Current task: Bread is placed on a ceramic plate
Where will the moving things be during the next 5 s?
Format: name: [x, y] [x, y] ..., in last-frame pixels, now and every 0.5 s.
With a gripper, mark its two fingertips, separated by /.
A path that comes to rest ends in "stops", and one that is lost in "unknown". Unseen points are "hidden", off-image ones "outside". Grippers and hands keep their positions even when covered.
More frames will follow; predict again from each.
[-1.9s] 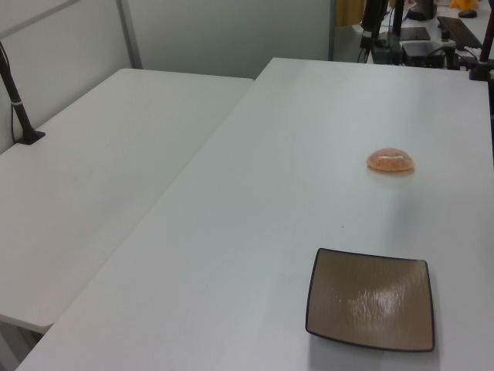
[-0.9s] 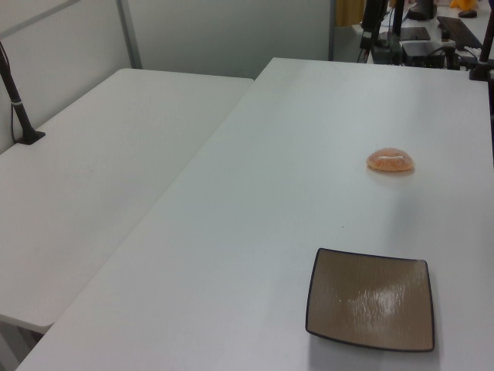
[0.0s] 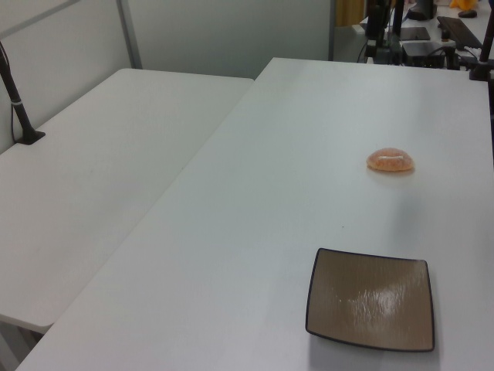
bread roll: [391, 160] [391, 160] [391, 160] [391, 160] [391, 160] [391, 160] [391, 160] [390, 159] [393, 137] [390, 98] [384, 97]
gripper: [377, 48]/[370, 58] [397, 55]/[399, 66] [423, 73]/[426, 84] [426, 109]/[429, 123] [416, 134]/[419, 150] [405, 141]/[405, 158] [393, 151]/[390, 169] [391, 156]/[388, 170] [393, 144]/[391, 150] [392, 97]/[391, 103] [381, 92]/[380, 98]

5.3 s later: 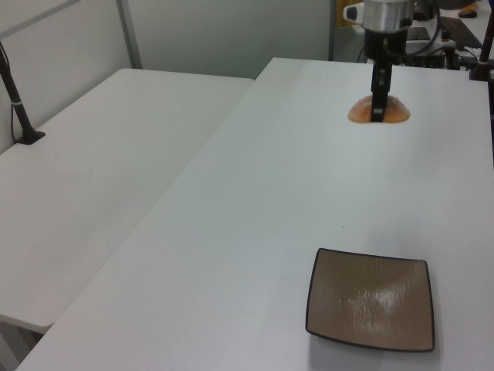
bread roll: [379, 110] [375, 168] [368, 254] [367, 291] [367, 303] stops
gripper: [377, 114]/[376, 121] [372, 172]/[372, 181] [366, 251]/[365, 264] [364, 295]/[364, 309] [365, 304]/[365, 319] [367, 294]/[366, 327] [367, 291]/[367, 328] [360, 240]/[356, 273] [372, 141]/[358, 165] [384, 85]/[362, 101] [382, 65]/[364, 79]

